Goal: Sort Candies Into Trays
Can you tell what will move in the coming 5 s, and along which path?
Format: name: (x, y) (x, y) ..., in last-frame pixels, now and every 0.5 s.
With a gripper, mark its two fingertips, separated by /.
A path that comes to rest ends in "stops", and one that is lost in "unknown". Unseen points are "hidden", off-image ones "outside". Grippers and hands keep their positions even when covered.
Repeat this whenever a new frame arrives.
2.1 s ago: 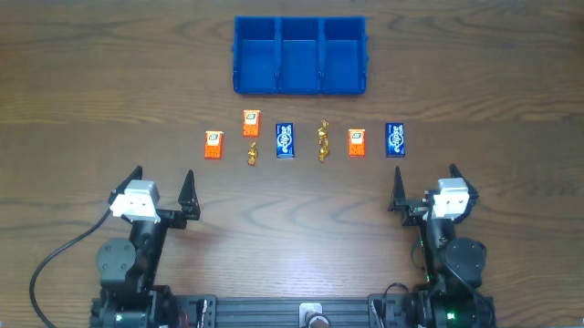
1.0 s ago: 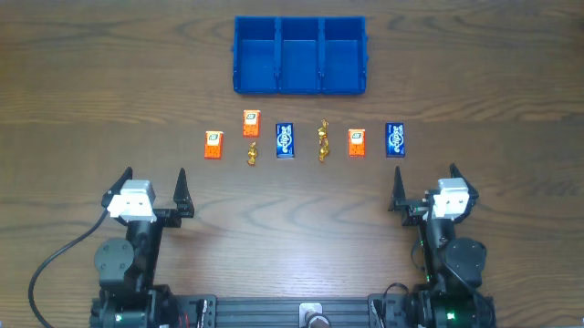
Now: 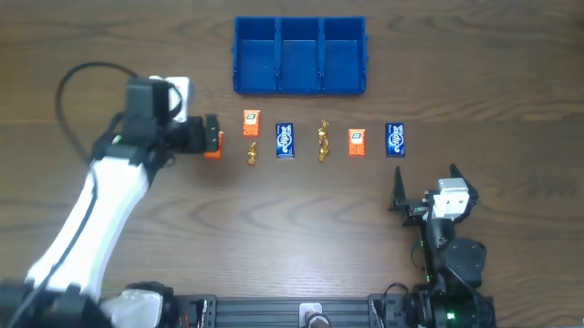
orange Tic Tac box: (214, 145) hidden hidden hidden (212, 145) (212, 144) hidden (252, 56) (254, 68) (255, 75) hidden
robot's left gripper: (185, 117)/(227, 120) (204, 137)/(241, 142) (200, 134)/(238, 141) (203, 133)/(234, 140) (212, 135)/(231, 140) (215, 127)/(228, 130) (241, 10)/(258, 13) (252, 40)/(266, 42) (241, 36)/(280, 39) (248, 41)/(297, 46) (243, 109)/(284, 111)

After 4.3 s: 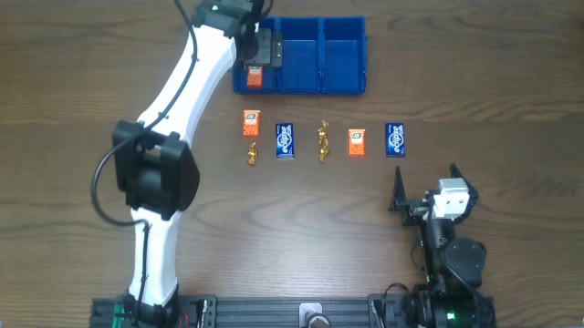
robot's left gripper: (240, 44)/(282, 47) (244, 91)/(287, 95) (235, 118)/(274, 119) (239, 120)/(276, 120) (240, 117)/(276, 119) (243, 120)/(272, 121) (251, 120)/(264, 121) (253, 70)/(268, 70) (254, 35)/(268, 36) (252, 40)/(266, 41) (242, 41)/(279, 43)

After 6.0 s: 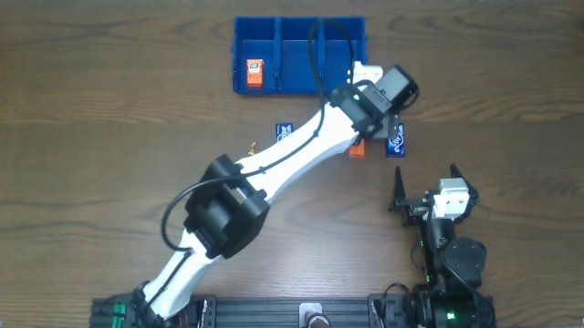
robot's left gripper: (350, 115)/(392, 120) (348, 135)/(386, 137) (352, 138)/(382, 140) (347, 134)/(376, 135) (353, 138)/(374, 139) (359, 139)/(373, 140) (353, 77)/(369, 78) (260, 15)/(277, 14) (256, 22)/(272, 22) (253, 36)/(268, 37) (253, 39)/(268, 39)

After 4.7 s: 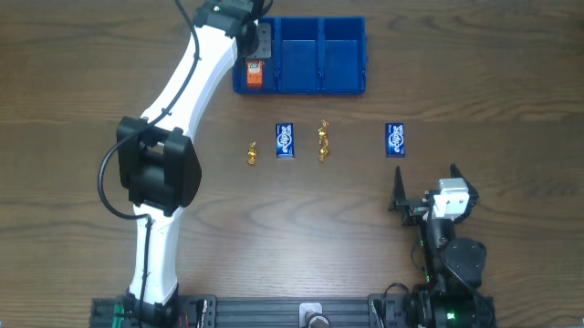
robot's left gripper: (253, 39)/(267, 39) (253, 39)/(268, 39) (253, 41)/(267, 42) (240, 36)/(281, 39) (171, 11)/(230, 12) (95, 117)/(156, 117) (138, 157)/(189, 164) (143, 161)/(192, 168) stops
robot's right gripper: (399, 168)/(449, 164) (399, 168)/(449, 164) (399, 168)/(449, 164) (399, 168)/(449, 164) (399, 168)/(449, 164) (399, 168)/(449, 164) (399, 168)/(449, 164) (399, 168)/(449, 164) (398, 168)/(448, 164) (393, 169)/(441, 165) (396, 131)/(444, 134)

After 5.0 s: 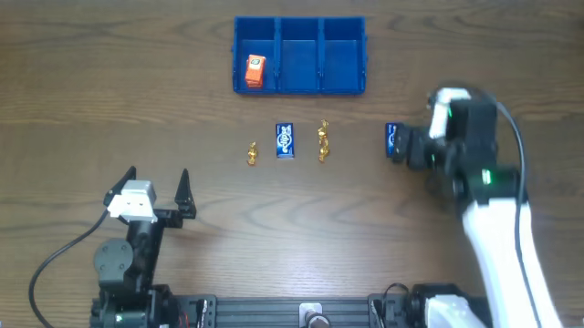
blue Eclipse gum pack: (395, 140) (395, 140) (395, 140) (395, 140) (394, 140) hidden hidden hidden hidden (301, 69) hidden
robot's right gripper: (396, 131)/(444, 134) (381, 134)/(422, 136) (377, 138)/(417, 138) (383, 138)/(408, 138) (387, 138)/(399, 138) (390, 129)/(403, 129) (335, 49)/(351, 48) (297, 47)/(311, 46) (292, 49)/(306, 49) (279, 48)/(320, 46) (276, 71)/(322, 68)

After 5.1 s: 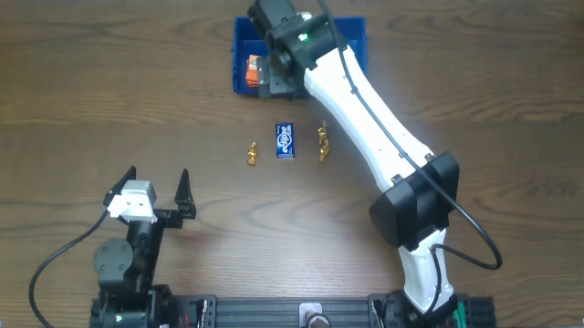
blue Eclipse gum pack: (285, 140) (285, 140) (285, 140) (285, 140) (287, 141) (287, 71) hidden hidden (294, 58) (289, 70) (289, 70)
robot's right gripper: (271, 86)/(318, 83) (268, 149)/(309, 149) (265, 139)/(305, 138) (274, 139)/(299, 138) (282, 140)/(295, 140) (277, 55)/(293, 55) (296, 36)/(311, 36) (293, 39)/(308, 39) (280, 43)/(318, 42) (277, 45)/(321, 43) (236, 135)/(282, 128)

